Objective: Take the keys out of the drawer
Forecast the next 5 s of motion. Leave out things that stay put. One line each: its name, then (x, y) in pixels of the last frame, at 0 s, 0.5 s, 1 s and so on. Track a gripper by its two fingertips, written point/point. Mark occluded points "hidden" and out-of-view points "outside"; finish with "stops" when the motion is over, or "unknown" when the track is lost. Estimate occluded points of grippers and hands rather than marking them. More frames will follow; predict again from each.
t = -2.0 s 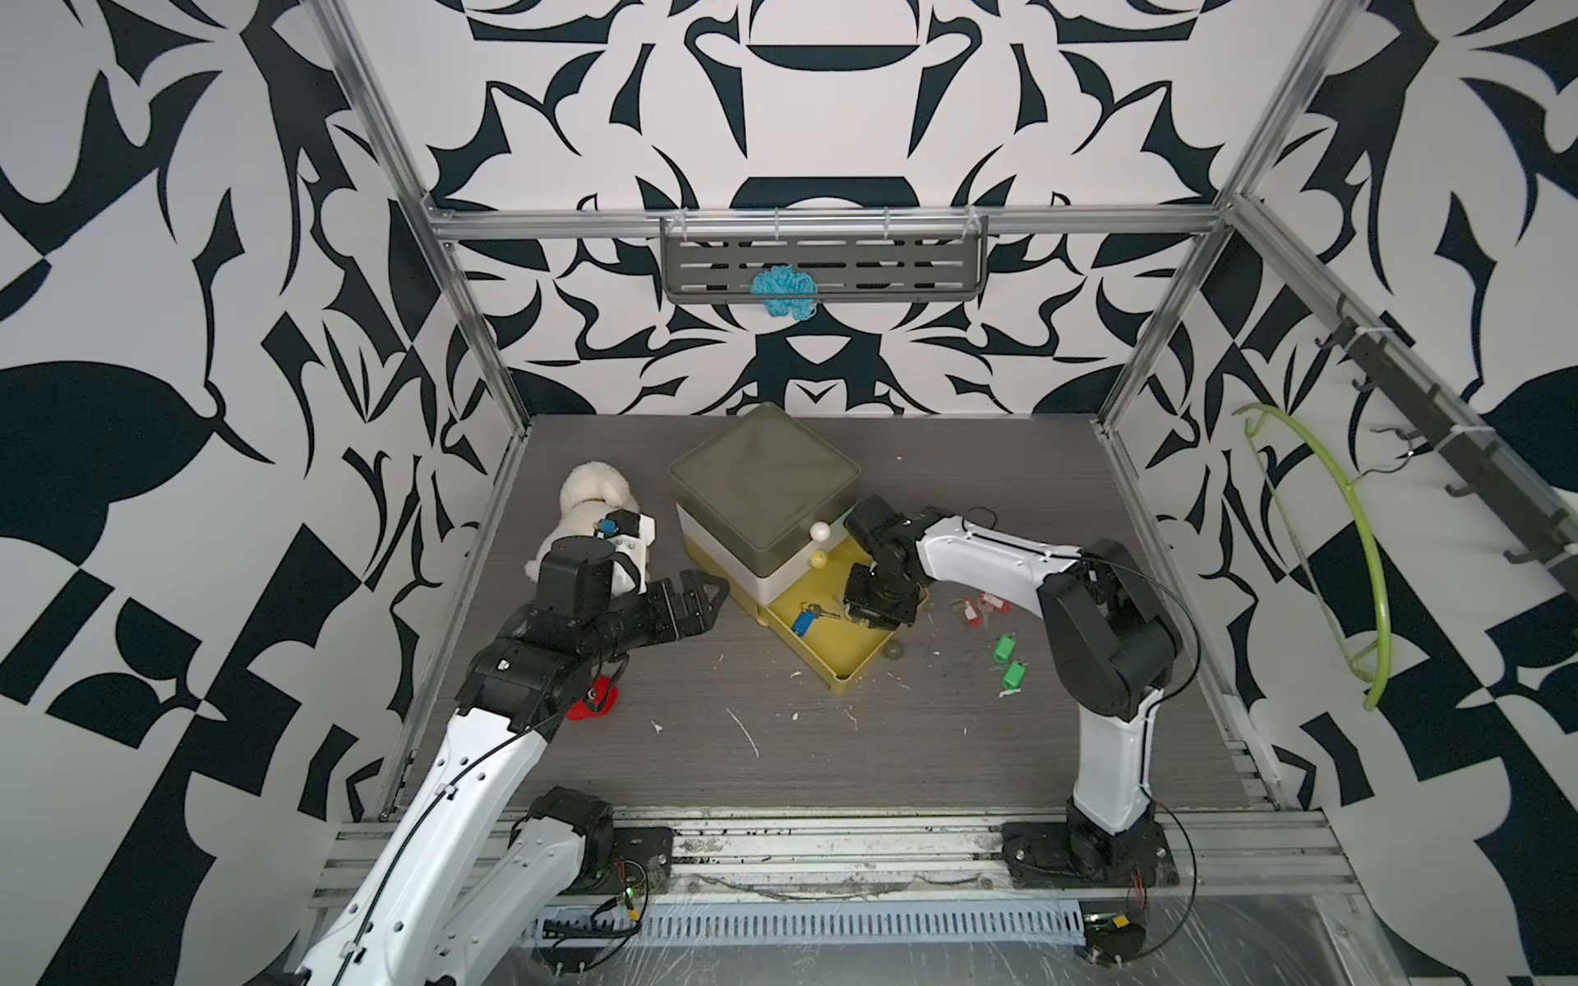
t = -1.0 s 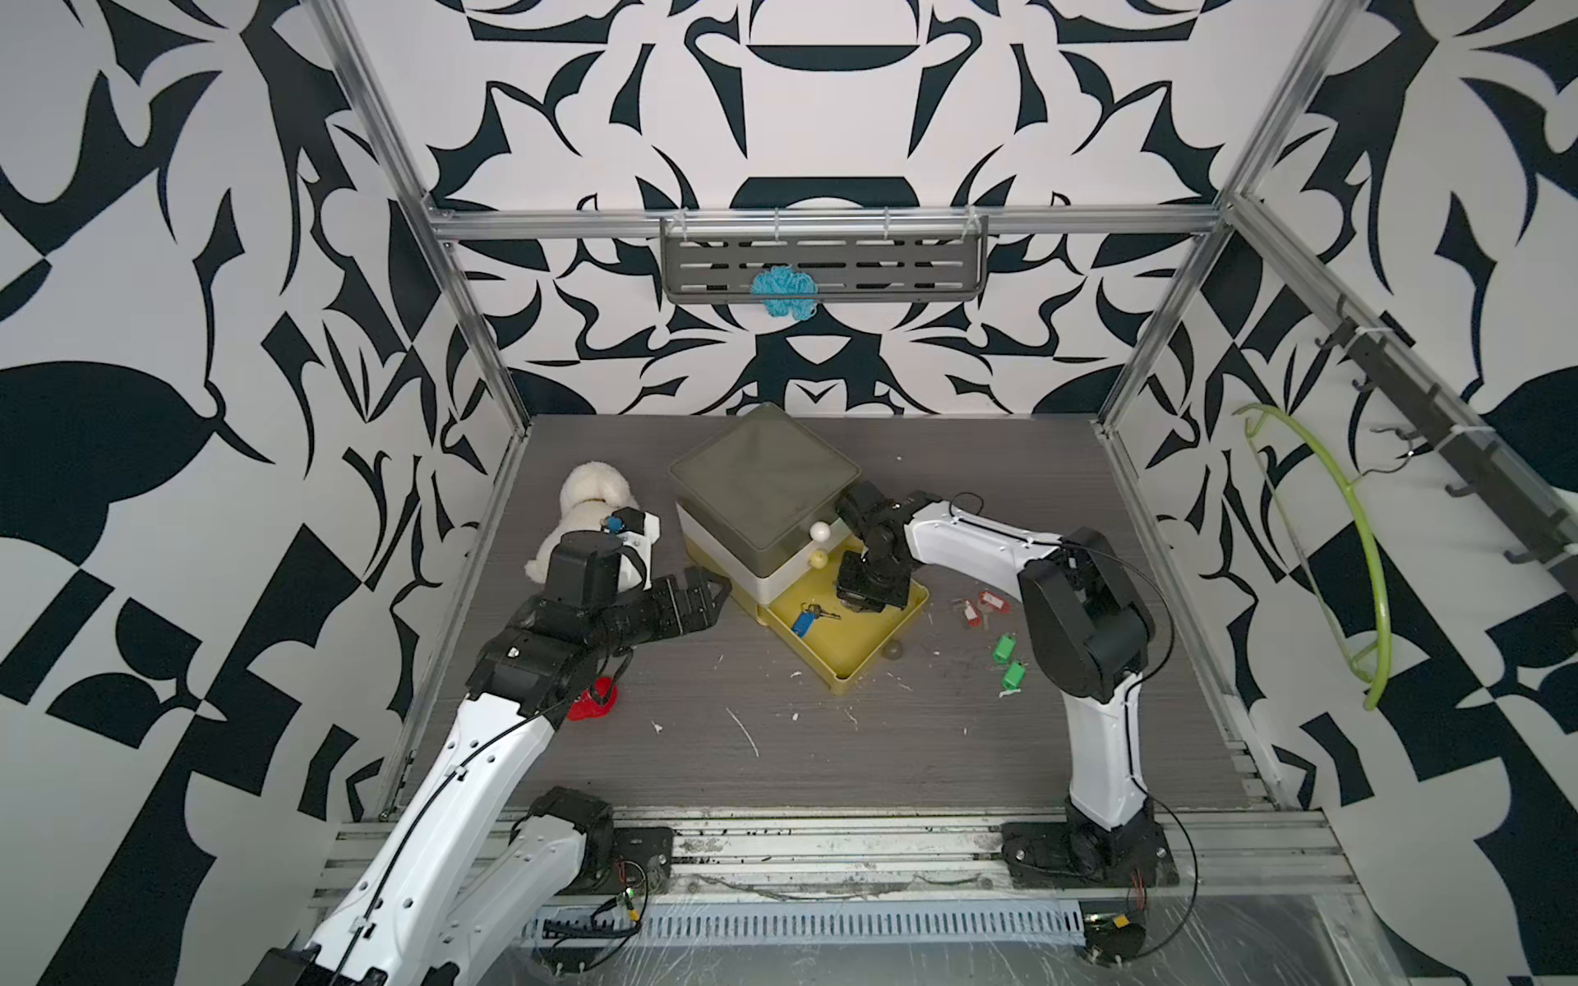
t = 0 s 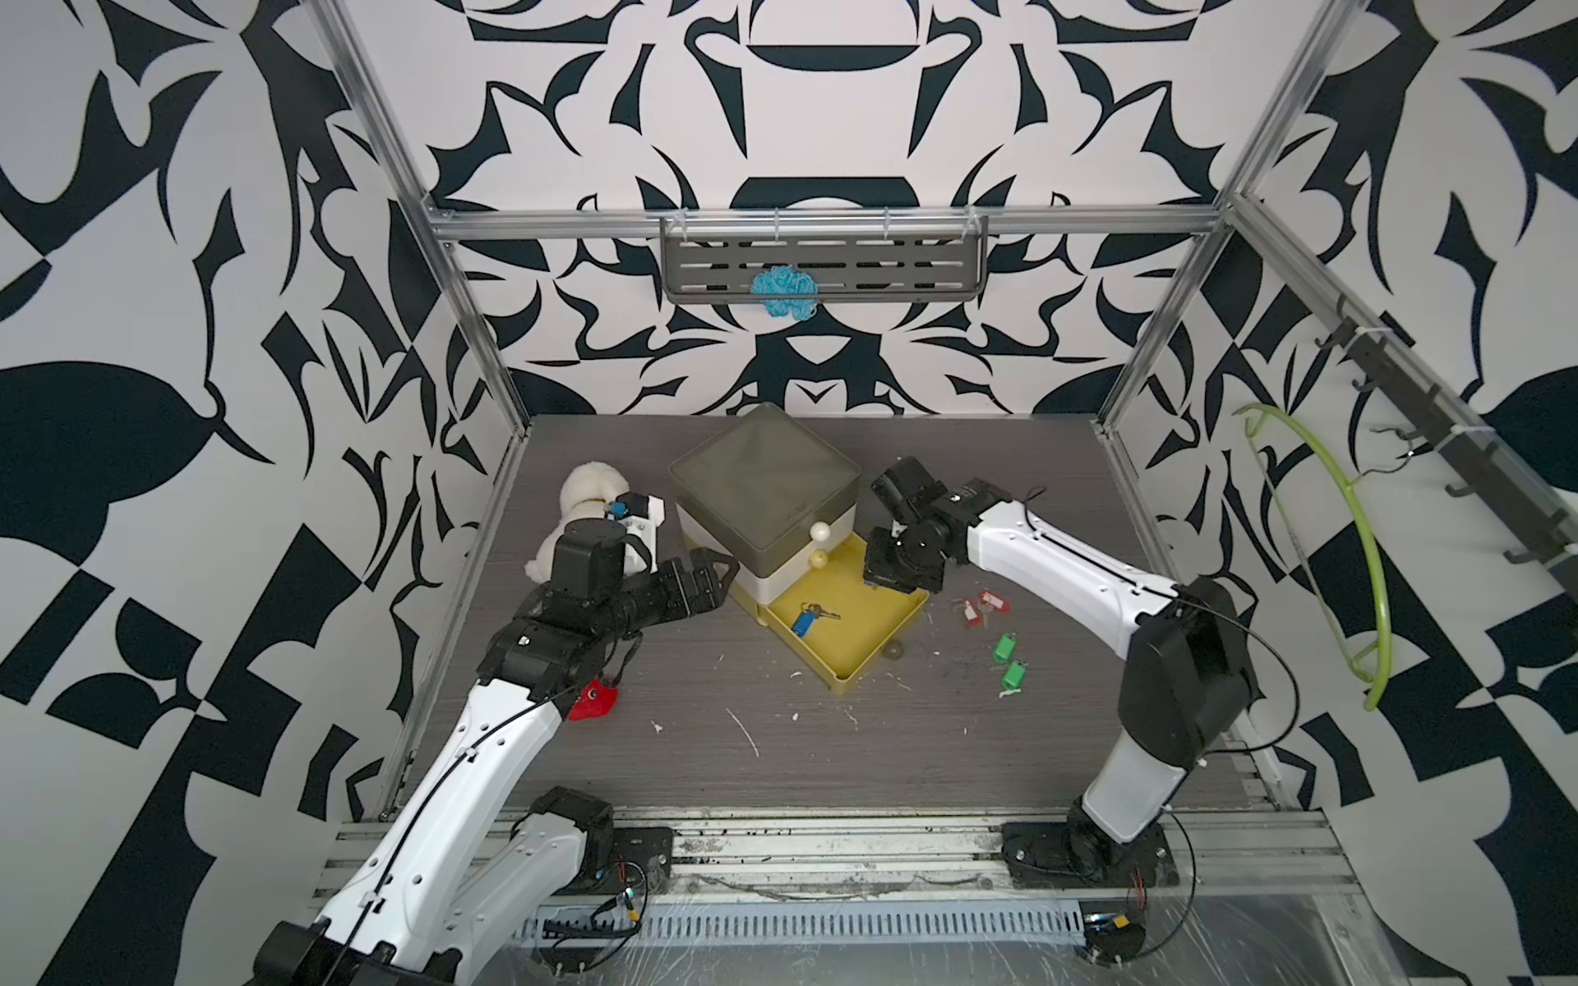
key with blue and white tag: hidden hidden (979, 621) (971, 656) (954, 670) (942, 673) (944, 663) (939, 651) (942, 643) stops
robot's left gripper: (685, 578)/(738, 565) (737, 567)/(795, 572) (801, 578)/(862, 599) (832, 610)/(893, 640) (840, 614)/(901, 645) (852, 614)/(911, 648) (854, 610)/(913, 644) (844, 599)/(905, 632) (833, 601)/(895, 635) stops
robot's right gripper: (881, 579)/(883, 579) (941, 578)/(943, 579) (992, 621)/(994, 622) (980, 658)/(982, 659) (960, 671)/(962, 672) (950, 674)/(951, 675) (955, 666)/(956, 667) (950, 652)/(952, 653) (956, 649)/(958, 651) (961, 644)/(965, 647) (960, 628)/(976, 639)

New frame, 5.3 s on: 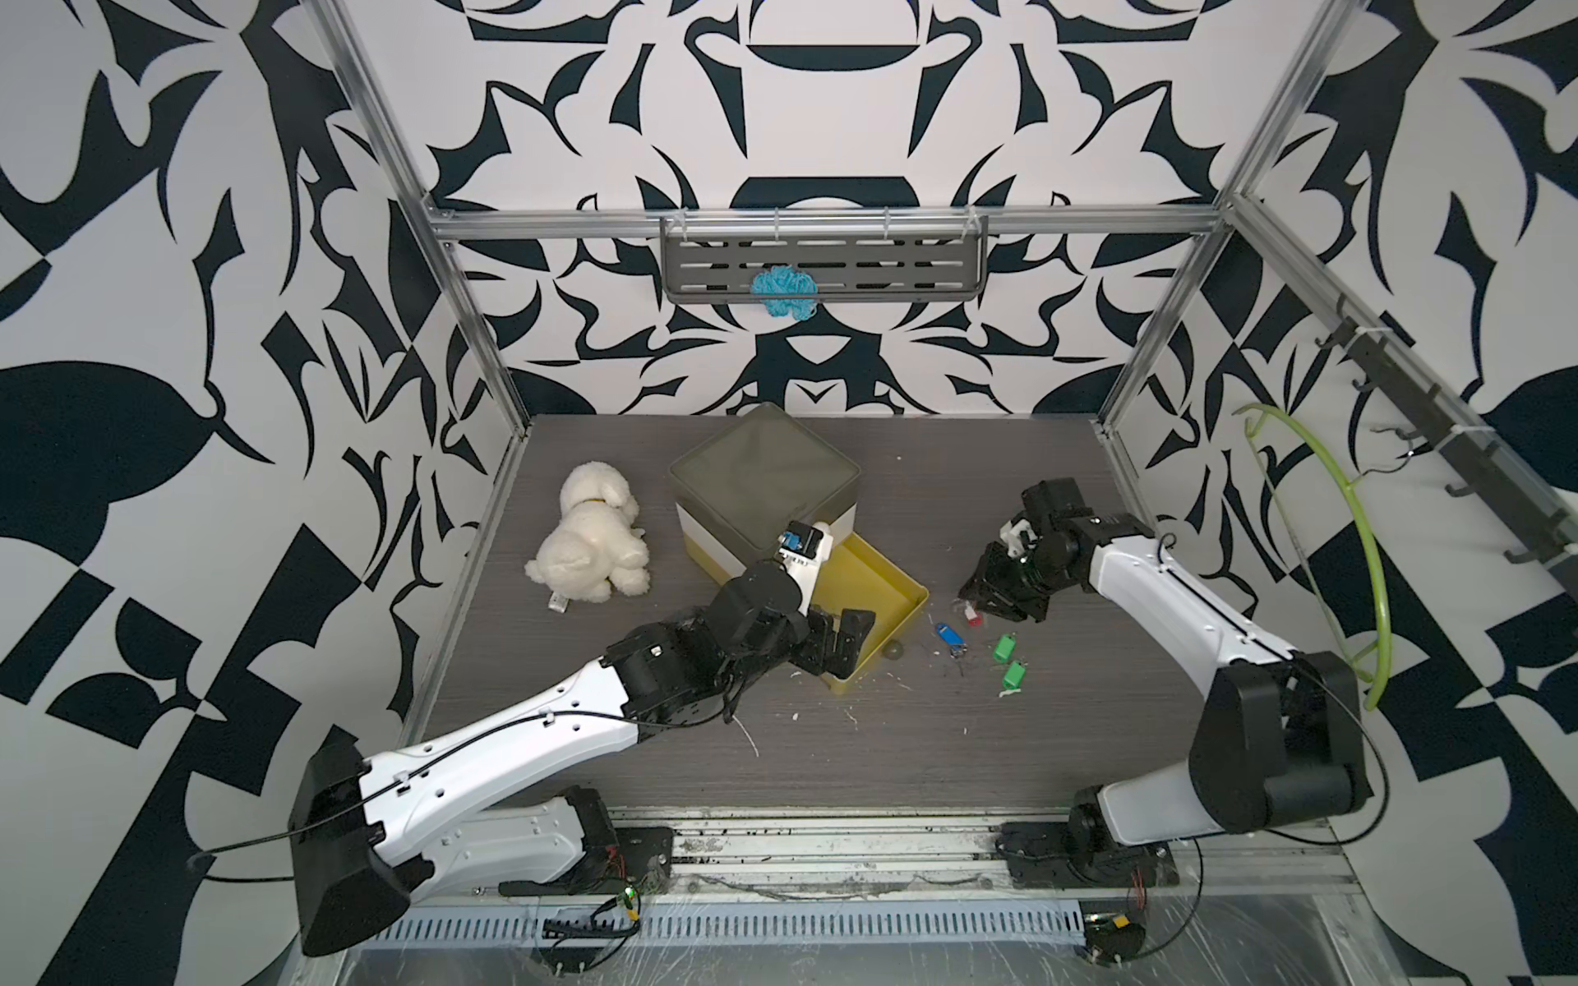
robot's left gripper: (807, 590)/(872, 618) (730, 588)/(794, 590) (721, 593)/(785, 595) (712, 596)/(778, 600) (703, 591)/(769, 595) (709, 598)/(774, 603) (704, 598)/(769, 603) stops
robot's right gripper: (958, 595)/(975, 606) (872, 593)/(877, 594) (833, 612)/(834, 613) (827, 612)/(828, 613) (842, 614)/(843, 614) (862, 619)/(864, 620) (836, 609)/(837, 609) (836, 616)/(838, 617) (857, 620)/(859, 621) (854, 604)/(865, 605) (828, 607)/(839, 608)

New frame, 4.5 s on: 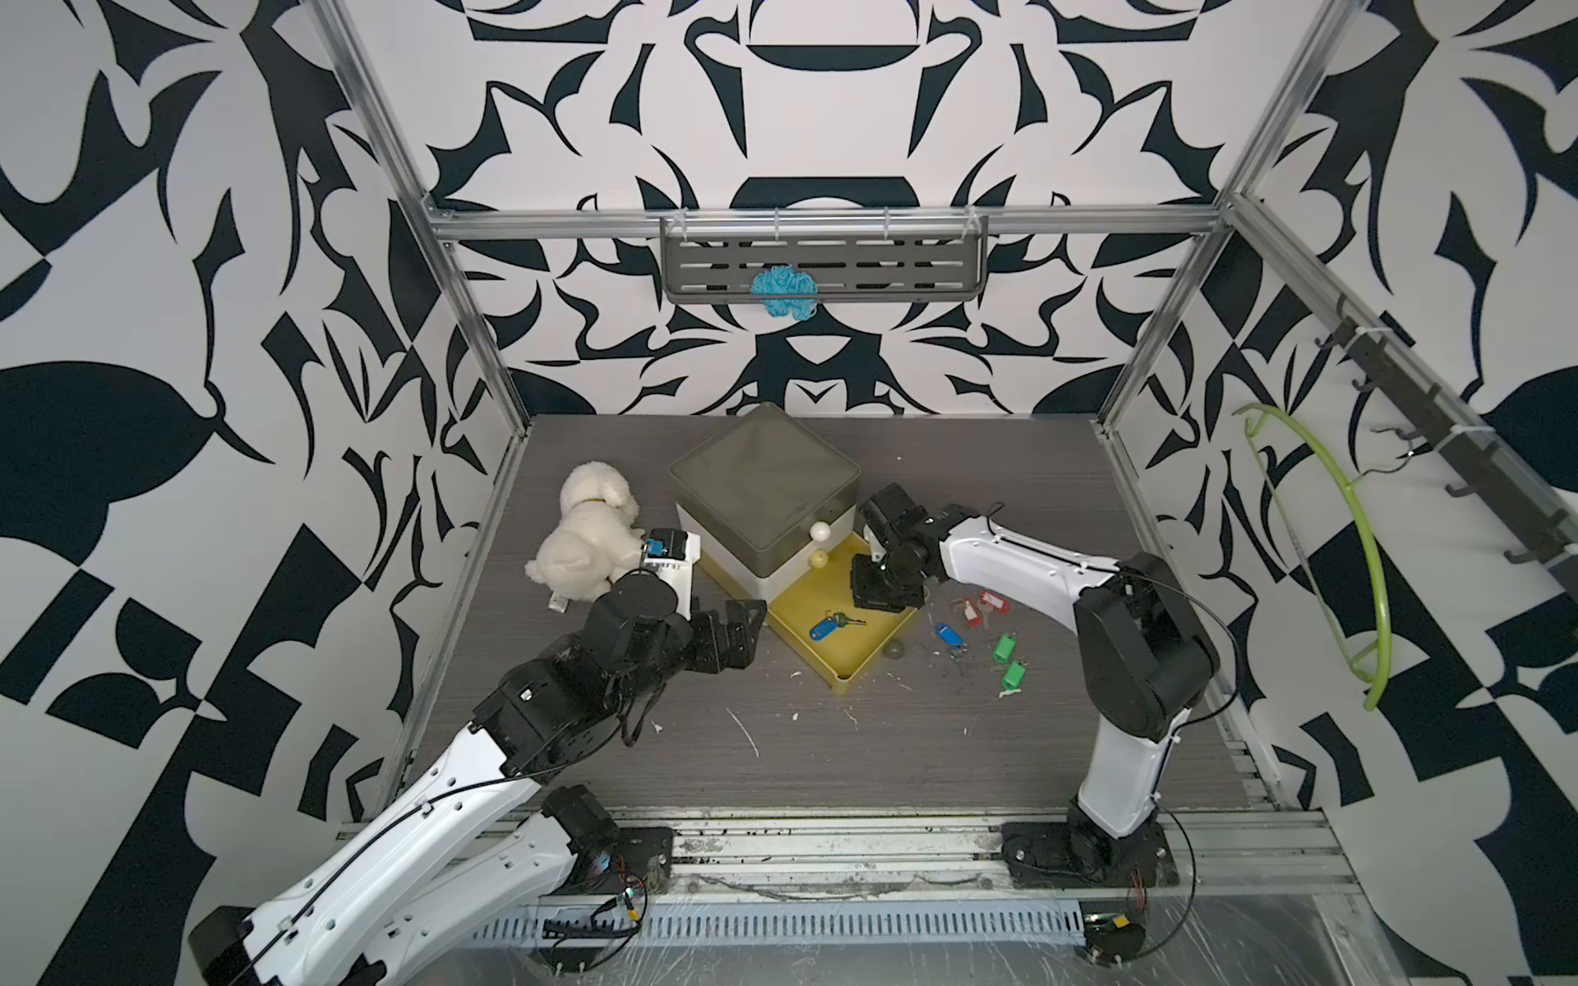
robot's left gripper: (699, 602)/(765, 606) (696, 604)/(761, 609) (687, 607)/(752, 611) (681, 610)/(747, 615) (679, 611)/(744, 616) (678, 613)/(743, 618) (676, 614)/(742, 617) (675, 614)/(741, 618) (675, 615)/(741, 619) (710, 604)/(776, 607) (771, 635)/(835, 633)
robot's right gripper: (854, 604)/(865, 605) (828, 607)/(839, 608) (824, 620)/(845, 620) (827, 625)/(849, 622) (826, 620)/(846, 617) (819, 618)/(841, 610) (818, 626)/(840, 616) (816, 623)/(836, 614) (833, 596)/(856, 589) (880, 579)/(916, 595) (883, 586)/(906, 603)

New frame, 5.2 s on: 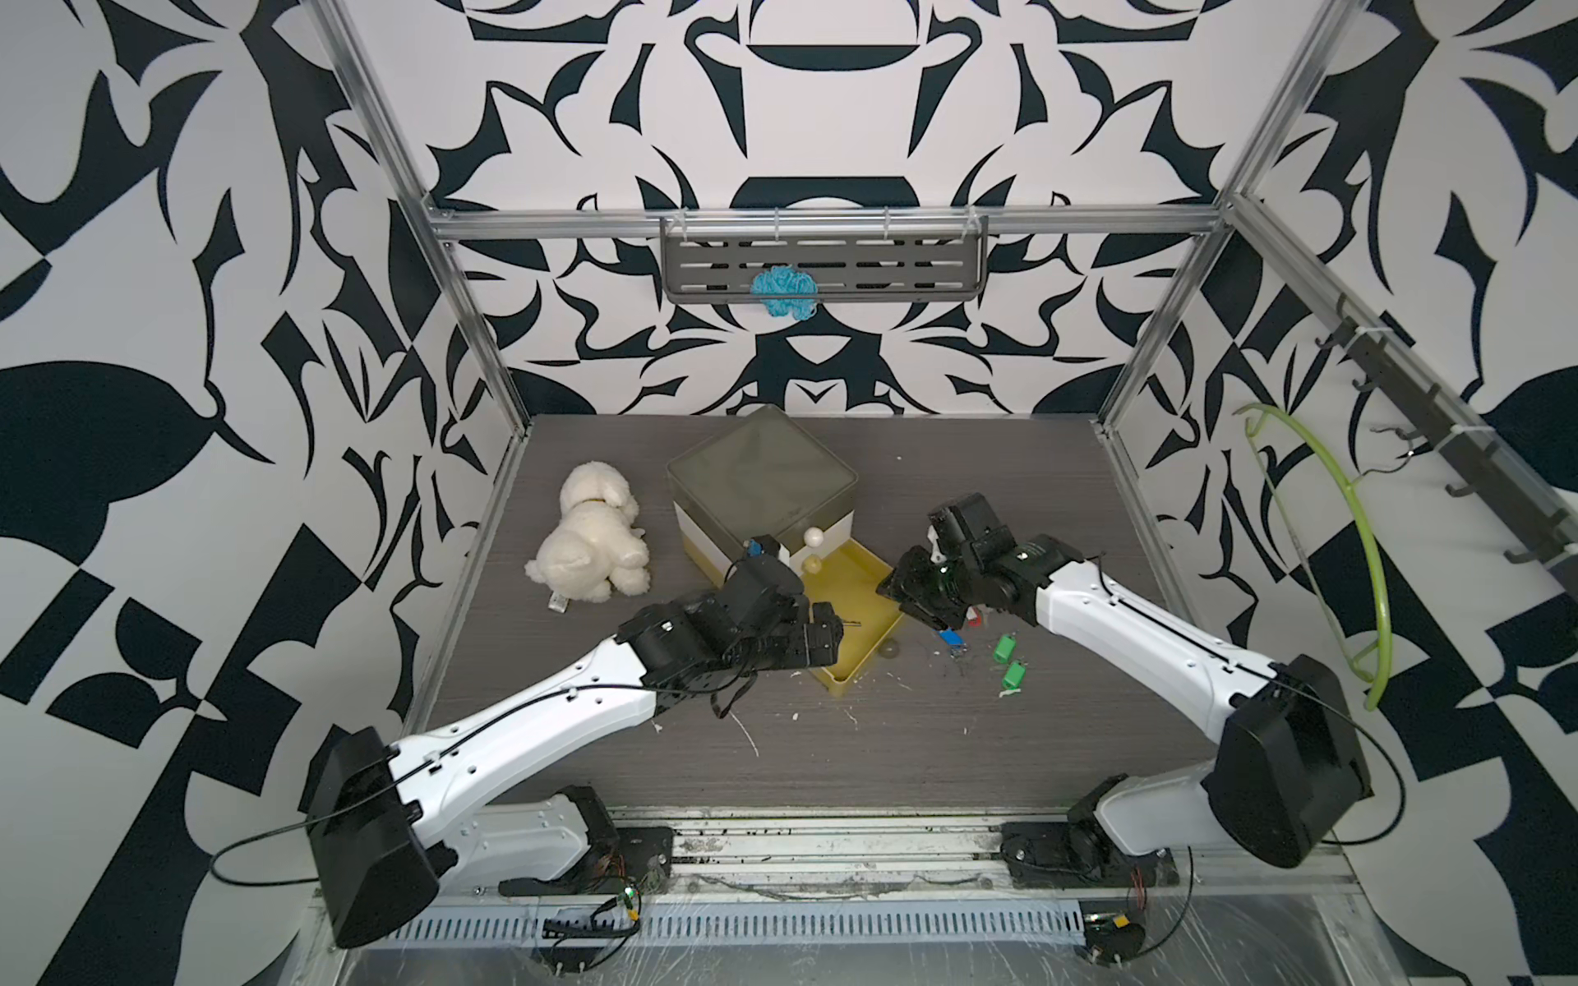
robot's left gripper: (779, 636)/(843, 631) (814, 628)/(868, 621) (811, 633)/(852, 625) (819, 640)/(859, 633) (819, 627)/(857, 620) (816, 624)/(854, 618) (818, 621)/(856, 615) (833, 595)/(879, 594) (684, 609)/(728, 593) (652, 639)/(696, 620) (655, 649)/(699, 632)
robot's right gripper: (880, 588)/(902, 605) (922, 588)/(934, 599) (932, 600)/(939, 608) (931, 605)/(938, 612) (934, 611)/(939, 616) (934, 613)/(938, 617) (934, 616)/(938, 619) (926, 605)/(933, 610) (834, 620)/(838, 621) (817, 641)/(819, 642) (818, 636)/(820, 636)

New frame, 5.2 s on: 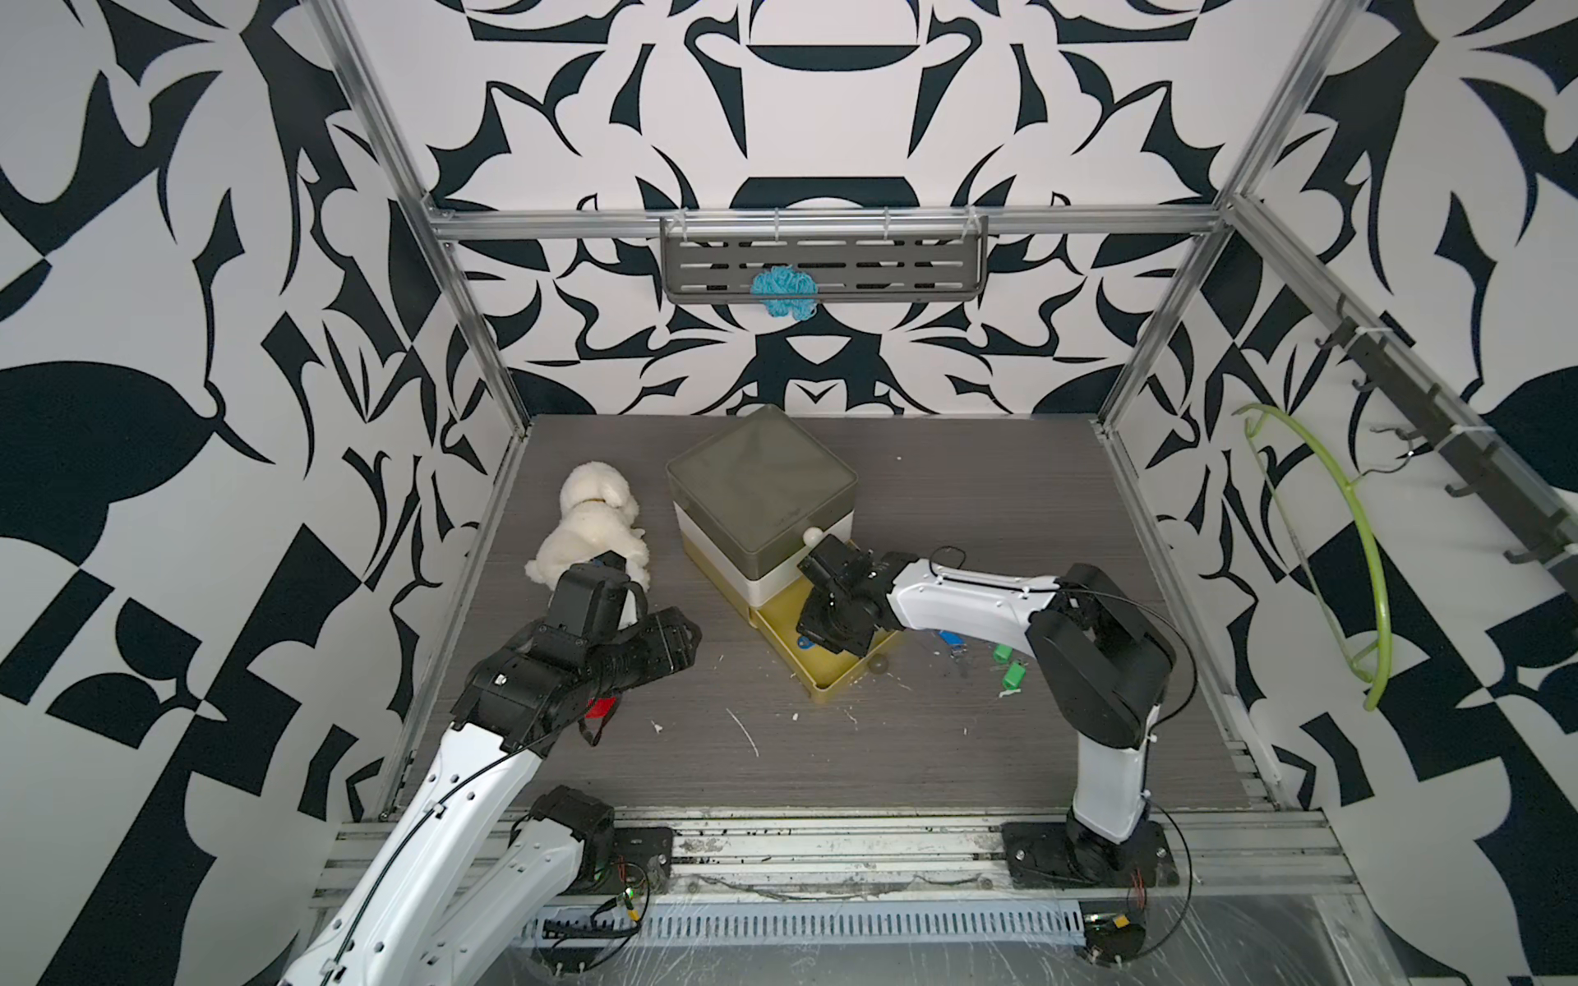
robot's right gripper: (815, 637)/(816, 638) (817, 635)/(818, 635) (833, 630)/(838, 632) (826, 620)/(847, 624) (826, 634)/(846, 635) (827, 640)/(850, 639) (817, 636)/(839, 630) (813, 641)/(833, 633) (824, 630)/(842, 623) (838, 634)/(863, 626) (824, 640)/(848, 632)

